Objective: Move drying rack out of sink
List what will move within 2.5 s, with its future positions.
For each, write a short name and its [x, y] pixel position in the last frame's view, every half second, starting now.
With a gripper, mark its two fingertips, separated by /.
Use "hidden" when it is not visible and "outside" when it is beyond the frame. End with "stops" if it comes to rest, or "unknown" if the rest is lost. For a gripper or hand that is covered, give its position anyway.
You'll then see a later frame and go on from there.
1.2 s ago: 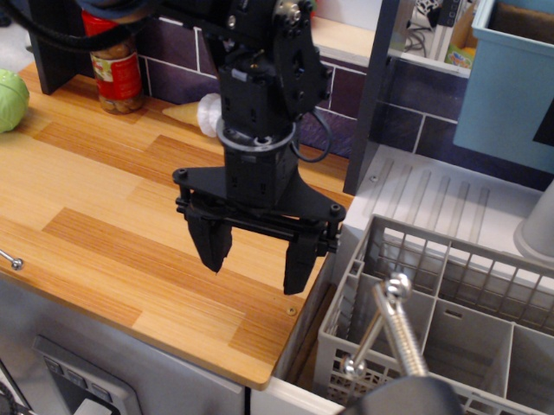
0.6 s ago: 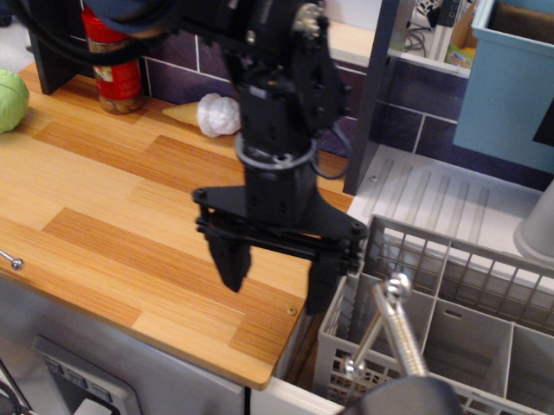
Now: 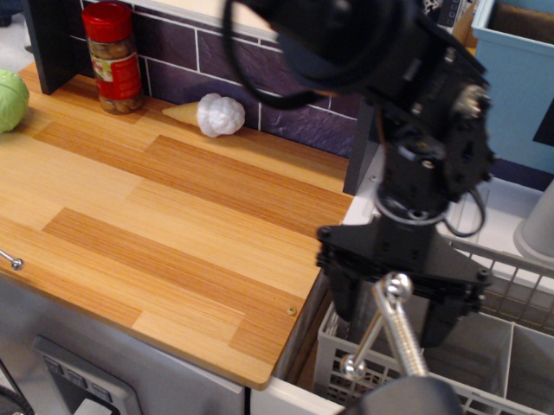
gray plastic drying rack: [492, 354] [492, 354] [492, 354] [481, 325] [464, 237] [379, 223]
black robot gripper: [346, 321]/[428, 347] [388, 347]/[461, 369] [409, 364]/[440, 374] [407, 319]/[426, 324] [380, 205]/[403, 209] [280, 161]/[302, 169]

